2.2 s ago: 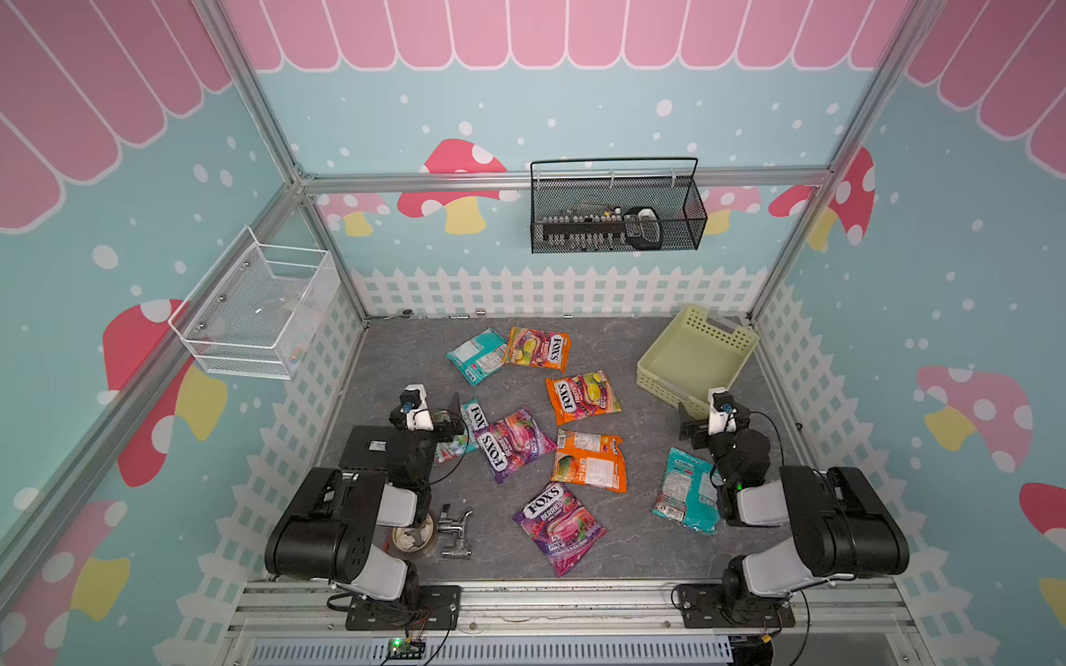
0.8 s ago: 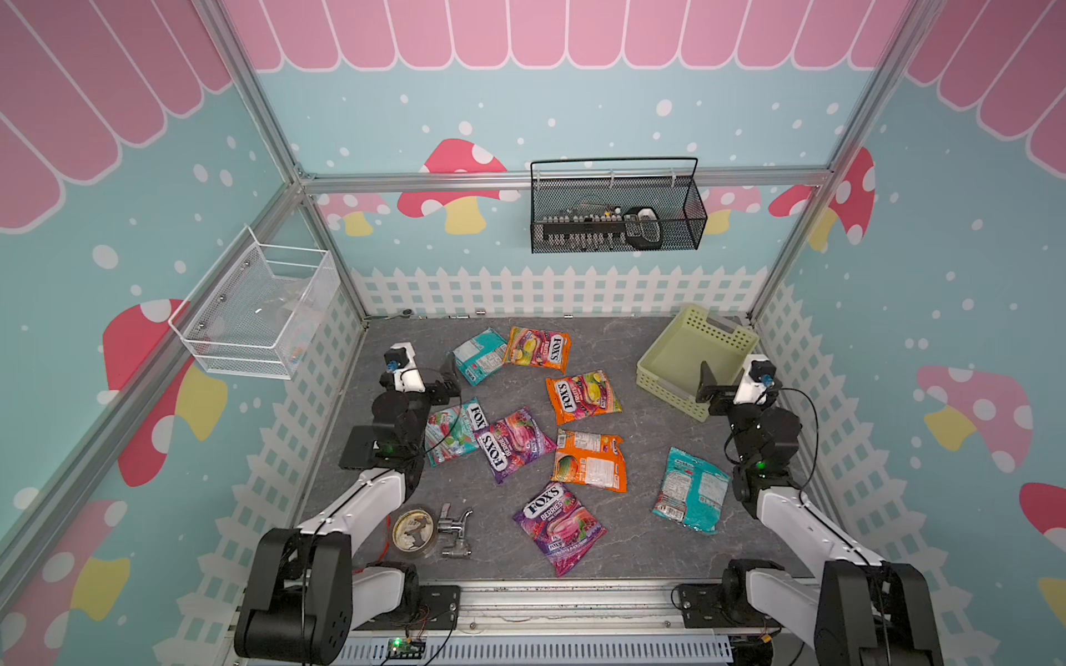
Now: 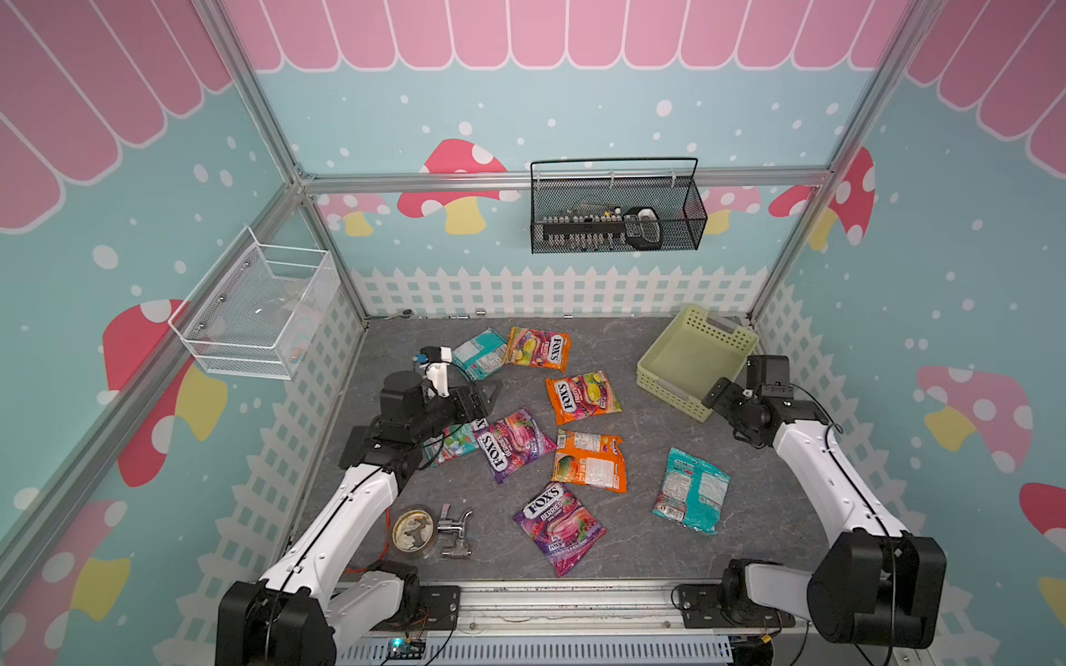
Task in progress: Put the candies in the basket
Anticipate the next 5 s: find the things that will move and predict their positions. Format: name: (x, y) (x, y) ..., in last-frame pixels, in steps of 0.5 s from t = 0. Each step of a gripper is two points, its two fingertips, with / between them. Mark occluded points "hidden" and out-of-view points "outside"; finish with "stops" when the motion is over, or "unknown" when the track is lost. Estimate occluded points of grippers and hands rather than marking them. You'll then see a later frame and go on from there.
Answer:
teal candy bag: (691, 490) (691, 490) (678, 489) (659, 488) (659, 486) (659, 479) (671, 427) (687, 356) hidden hidden hidden
robot's left gripper: (470, 389)/(500, 384) (556, 431)/(581, 439) (596, 454)/(617, 462) (622, 484)/(637, 489) (629, 494)/(635, 496) (630, 494)/(635, 496) (616, 462)/(638, 466) (561, 400)/(598, 408) (546, 404)/(583, 414) (536, 391)/(573, 398) (531, 399)/(567, 404)
robot's right gripper: (710, 396)/(744, 422) (706, 469)/(733, 493) (680, 469)/(706, 490) (675, 460)/(703, 476) (668, 469)/(691, 480) (664, 456)/(669, 459) (677, 405)/(678, 406) (707, 331)/(709, 331) (709, 301)/(710, 300) (694, 334)/(695, 333) (691, 356)/(704, 342)

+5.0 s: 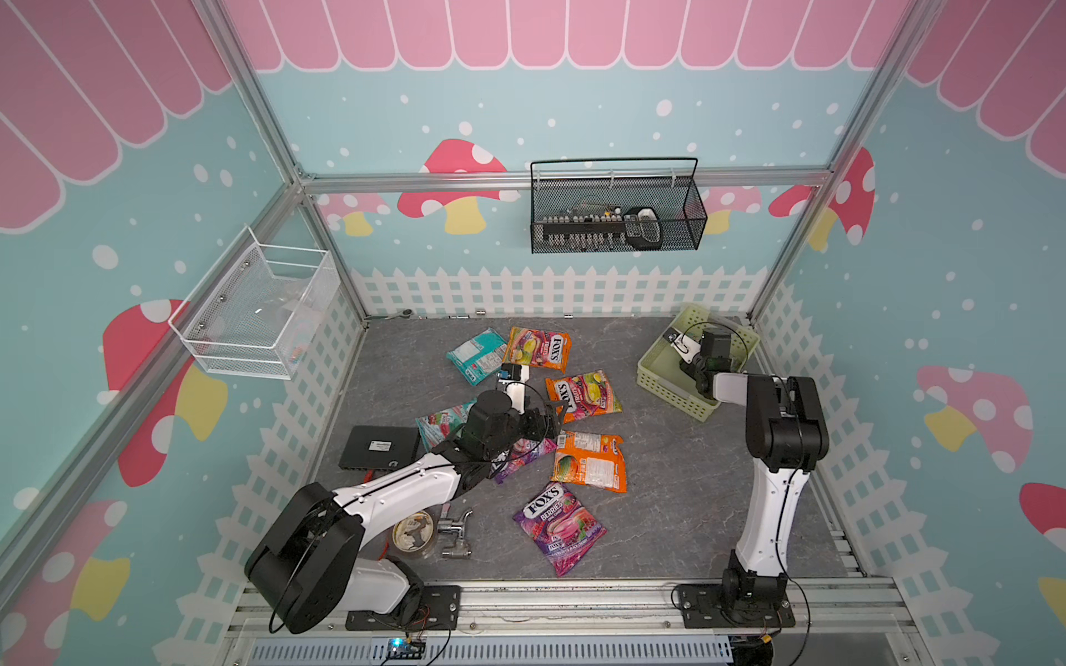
orange candy bag: (590, 461) (590, 461) (590, 461) (590, 461) (590, 461) (594, 455) (652, 393) (695, 345) (687, 357) (681, 374) (681, 376)
robot's left gripper: (531, 399)/(567, 404) (535, 408)/(569, 411) (542, 426)/(569, 427) (563, 451)/(574, 452) (564, 458)/(573, 458) (563, 458)/(574, 459) (555, 417)/(582, 422) (541, 408)/(572, 414) (535, 412)/(568, 417) (535, 415)/(568, 419) (527, 418)/(564, 420)
robot's right gripper: (691, 356)/(704, 342) (694, 365)/(716, 345) (657, 345)/(684, 340) (618, 432)/(635, 432) (616, 463)/(631, 464) (613, 463)/(614, 463) (633, 387)/(634, 387) (700, 333)/(701, 333) (698, 356)/(698, 357) (699, 382)/(706, 385) (701, 361)/(716, 367)

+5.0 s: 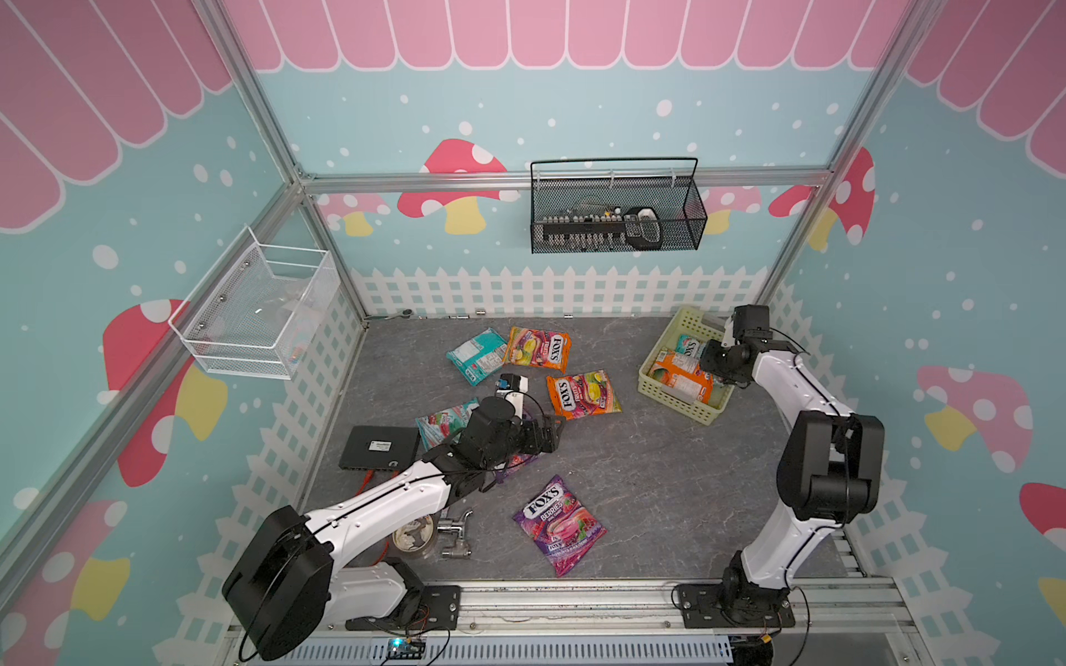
purple candy bag: (560, 526) (560, 526) (560, 526) (560, 526) (560, 526) (560, 517) (560, 501) (608, 415) (688, 353) (703, 338) (701, 340)
robot's left gripper: (527, 418)/(564, 420) (534, 445)/(556, 446) (537, 490)/(549, 491) (534, 498)/(545, 498) (533, 498)/(545, 498) (530, 497)/(542, 496) (529, 495)/(541, 494) (521, 421)/(547, 421) (520, 416)/(556, 428) (526, 417)/(560, 430) (528, 420)/(563, 433)
robot's right gripper: (701, 361)/(716, 367) (650, 401)/(665, 405) (612, 501)/(628, 507) (585, 541)/(603, 549) (578, 534)/(599, 548) (577, 498)/(592, 508) (582, 497)/(583, 497) (612, 411)/(613, 411) (697, 341)/(698, 342) (718, 328)/(720, 328) (710, 329)/(711, 330)

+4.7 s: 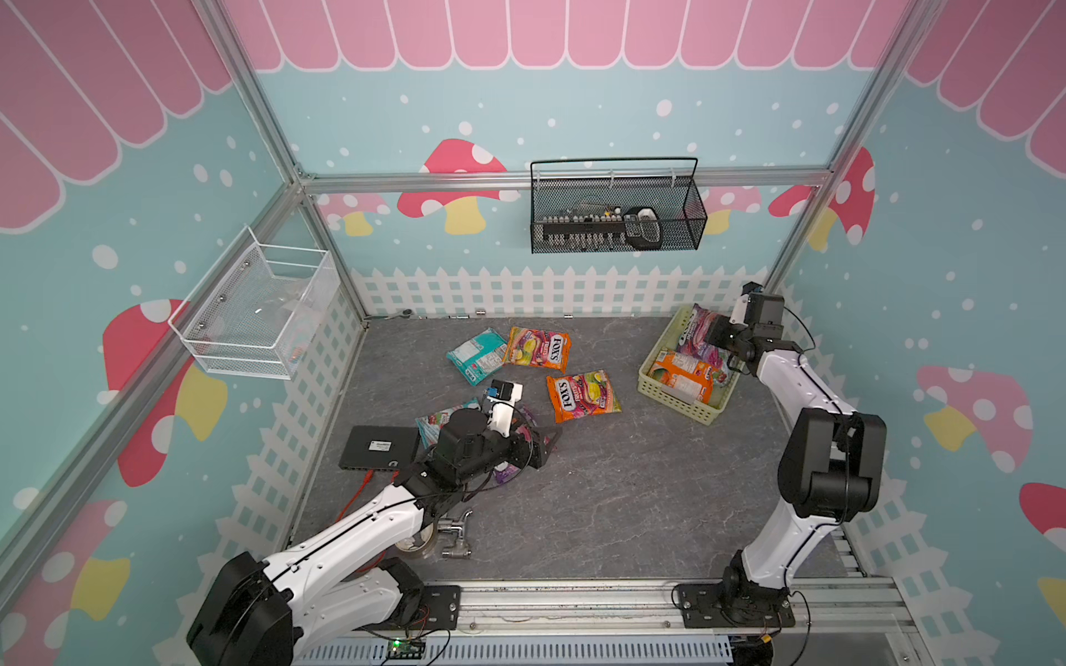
purple candy bag: (513, 443) (513, 443) (513, 443) (513, 443) (513, 443) (513, 443) (513, 443) (515, 445) (519, 442) (537, 419) (622, 363)
robot's left gripper: (526, 417)/(561, 431) (529, 421)/(564, 434) (529, 419)/(563, 433) (528, 418)/(563, 430) (522, 409)/(559, 419) (515, 403)/(544, 404) (493, 427)/(505, 422) (491, 445)/(502, 440) (492, 445)/(502, 439) (488, 439)/(510, 428) (485, 422)/(516, 411)
robot's right gripper: (714, 327)/(715, 327) (708, 336)/(709, 336) (719, 344)/(719, 344) (736, 342)/(749, 352) (736, 349)/(751, 360) (686, 367)/(701, 375) (600, 412)/(616, 412) (540, 430)/(556, 425) (530, 432)/(536, 429) (541, 419)/(542, 418) (629, 353)/(630, 353)

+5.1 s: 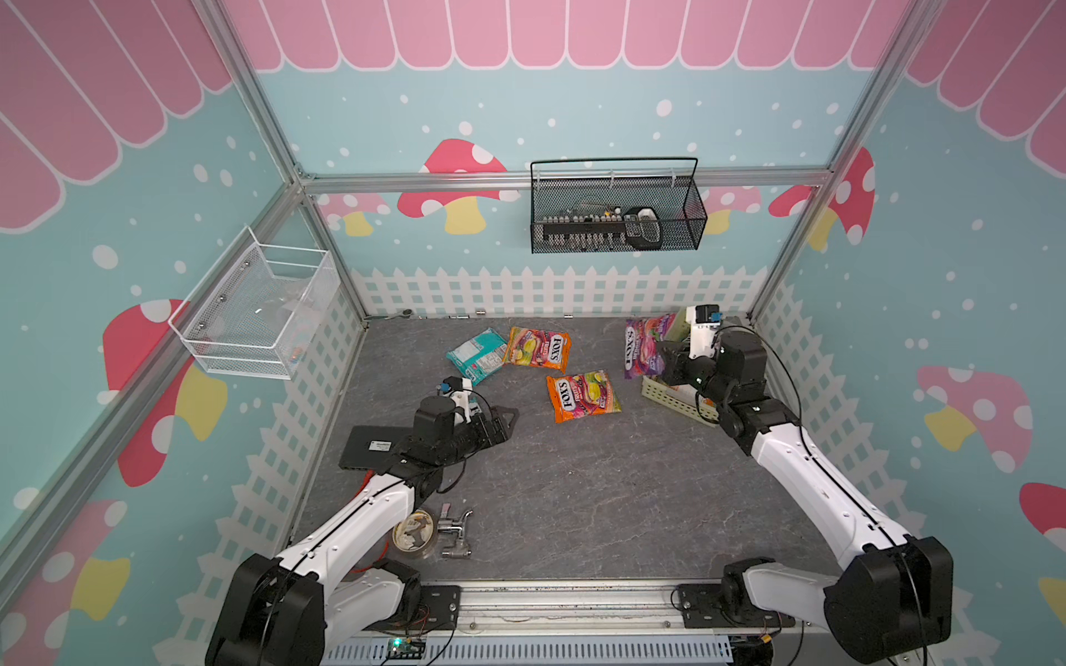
purple candy bag: (651, 345) (696, 351) (686, 375) stops
orange Fox's fruit candy bag: (583, 396) (583, 396) (583, 396) (583, 396) (583, 396) (583, 396) (583, 396) (581, 394) (579, 390) (603, 368) (680, 329)
robot's left gripper: (487, 424)/(517, 413) (492, 428)/(523, 419) (494, 432)/(526, 424) (492, 432)/(525, 423) (491, 415)/(519, 406) (553, 408)/(562, 407) (561, 413)/(567, 412) (552, 410)/(557, 409) (550, 409)/(555, 408) (544, 406)/(556, 404) (541, 396)/(562, 396)
robot's right gripper: (658, 344)/(659, 344) (706, 346)/(707, 346) (703, 382)/(704, 383) (706, 381)/(713, 387) (691, 362)/(705, 370) (610, 401)/(628, 402) (598, 389)/(618, 389) (592, 388)/(612, 388) (596, 387)/(599, 387) (613, 354)/(614, 354) (704, 324)/(705, 325)

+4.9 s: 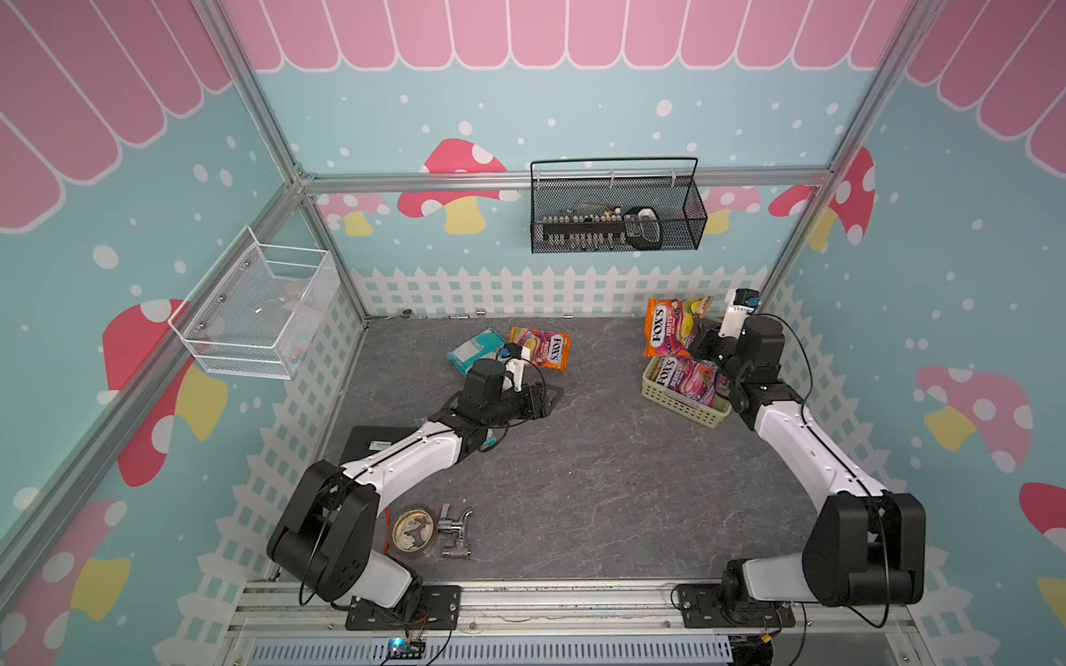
orange Fox's fruit candy bag: (676, 326) (693, 342) (703, 339) stops
teal Fox's candy bag: (453, 430) (453, 430) (453, 430) (453, 430) (453, 430) (453, 429) (458, 428) (484, 419) (508, 412) (518, 411) (541, 405)
robot's left gripper: (542, 392)/(563, 392) (538, 401)/(561, 402) (536, 405)/(559, 407) (534, 408)/(558, 409) (523, 403)/(548, 403) (458, 415)/(478, 404) (426, 438)/(443, 421) (453, 424)/(472, 410) (490, 421)/(510, 411) stops
robot's right gripper: (696, 321)/(697, 321) (714, 344)/(714, 344) (730, 342)/(731, 342) (733, 340)/(734, 341) (733, 333)/(745, 343) (684, 345)/(699, 352) (577, 383)/(593, 382) (524, 402)/(540, 397) (532, 417)/(549, 415) (533, 402)/(548, 399) (543, 407)/(544, 407)

